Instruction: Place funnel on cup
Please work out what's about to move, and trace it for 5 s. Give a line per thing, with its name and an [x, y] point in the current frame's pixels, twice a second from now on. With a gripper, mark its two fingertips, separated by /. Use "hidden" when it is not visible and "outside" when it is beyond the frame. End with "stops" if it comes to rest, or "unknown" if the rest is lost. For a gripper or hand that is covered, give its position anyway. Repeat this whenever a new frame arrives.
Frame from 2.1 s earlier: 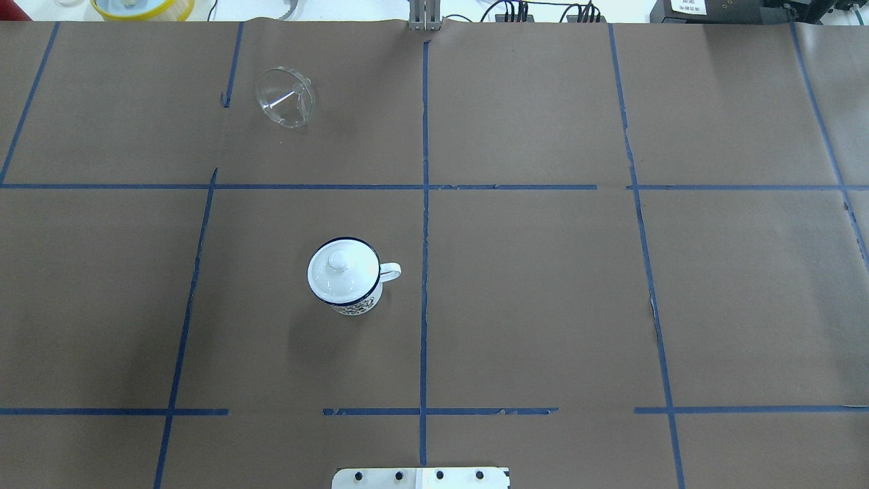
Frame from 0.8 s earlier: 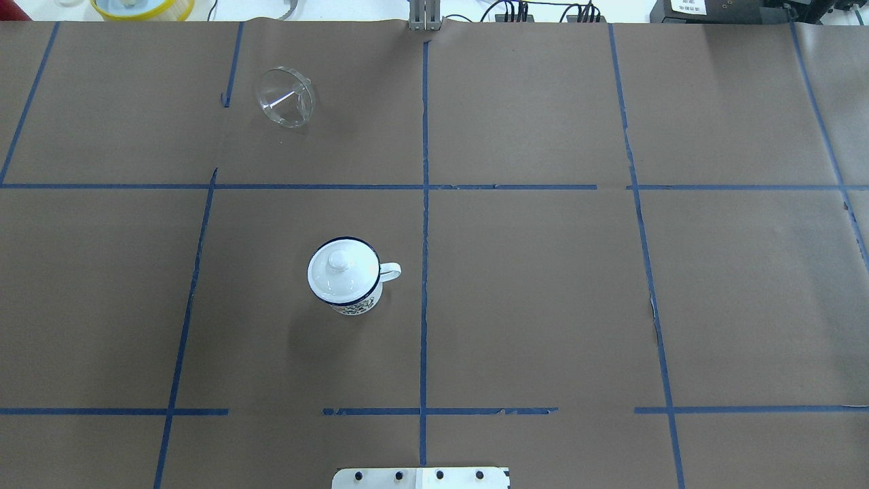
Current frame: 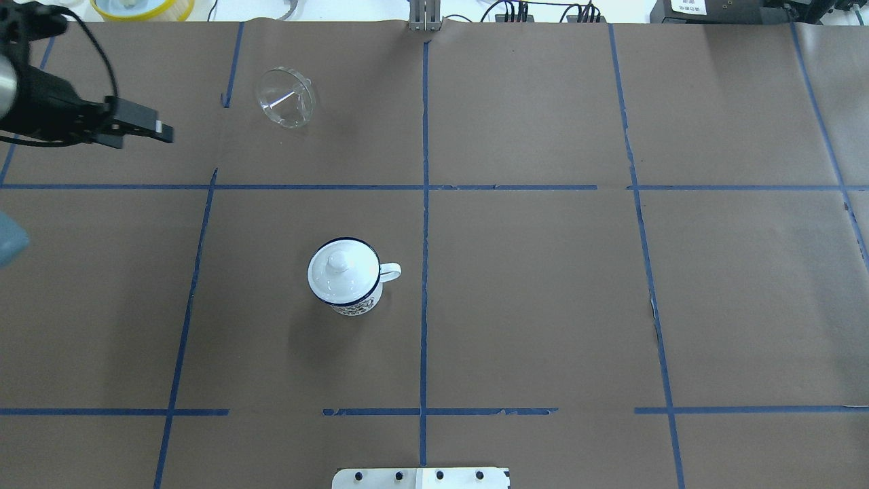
white round lid: [342, 270] [342, 270] [342, 270] [342, 270] [342, 270] [342, 270] [342, 270] [342, 270] [341, 269] [294, 261] [234, 251]
robot's left gripper: [121, 139]/[168, 135] [266, 195]/[322, 183] [299, 245]/[356, 234] [305, 260]/[362, 250] [310, 260]/[367, 250] [316, 262]/[366, 254] [319, 264]/[366, 256] [320, 265]/[359, 259] [328, 265]/[350, 262] [292, 230]/[315, 227] [213, 245]/[237, 245]

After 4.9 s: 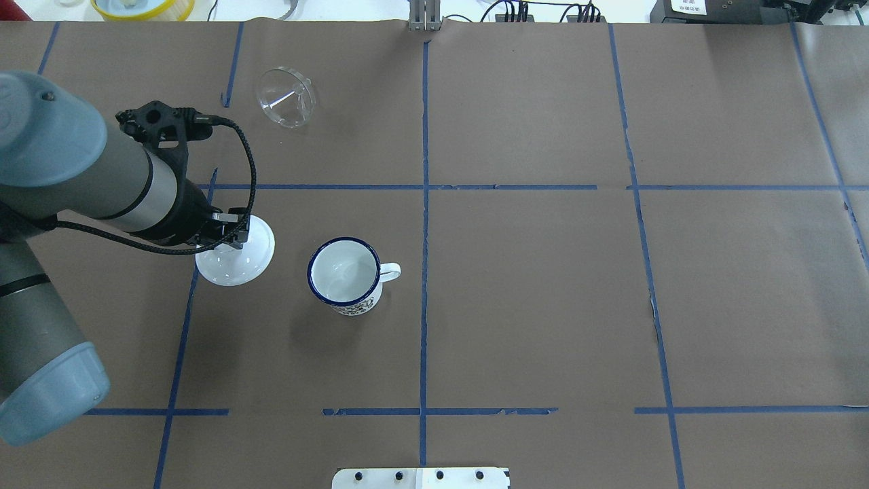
white round lid: [235, 250] [241, 262] [256, 276] stops
clear glass funnel: [287, 98] [287, 98] [287, 98] [287, 98] [287, 98] [287, 98] [287, 98] [287, 98] [286, 96] [285, 84] [284, 73]
robot's left gripper: [220, 241]/[244, 240] [232, 257]/[252, 255] [241, 274]/[261, 272] [240, 274]/[268, 271] [234, 256]/[286, 245] [251, 176]/[291, 137] [277, 121]/[292, 72] [283, 103]/[290, 56] [279, 95]/[285, 49] [287, 79]/[290, 55] [286, 46]/[286, 44]

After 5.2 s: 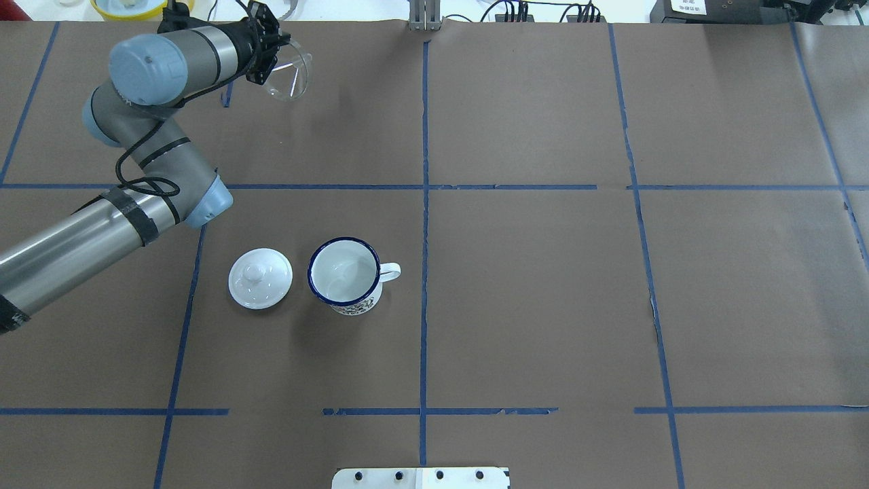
clear glass funnel: [284, 69] [311, 57] [315, 76] [331, 165] [340, 221] [340, 247] [341, 263] stops
robot's left gripper: [290, 27]/[290, 25] [321, 10]/[321, 8] [336, 49]/[337, 46] [366, 160]/[368, 158] [370, 214]/[372, 212] [369, 240]/[371, 239] [375, 249]/[377, 248] [372, 251]/[374, 250] [360, 256]/[381, 245] [297, 216]/[357, 197] [95, 109]/[159, 113]

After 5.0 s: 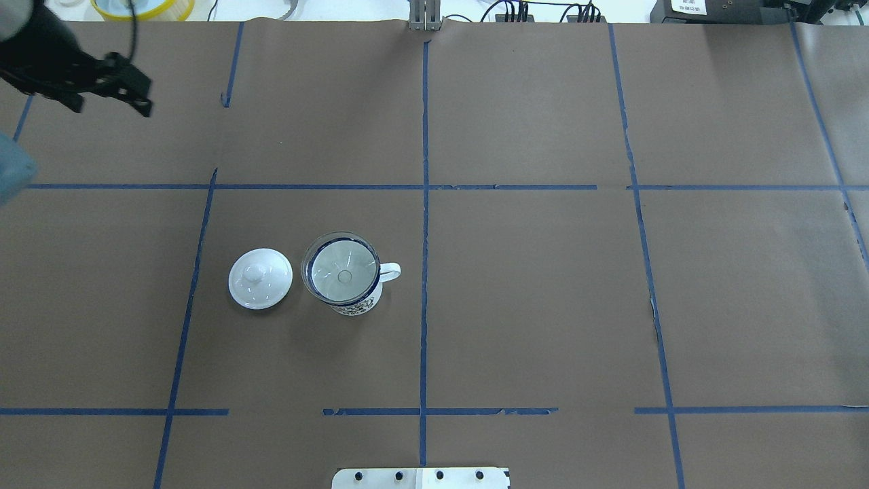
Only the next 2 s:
robot's left gripper: [78, 106]/[142, 111] outside outside outside outside

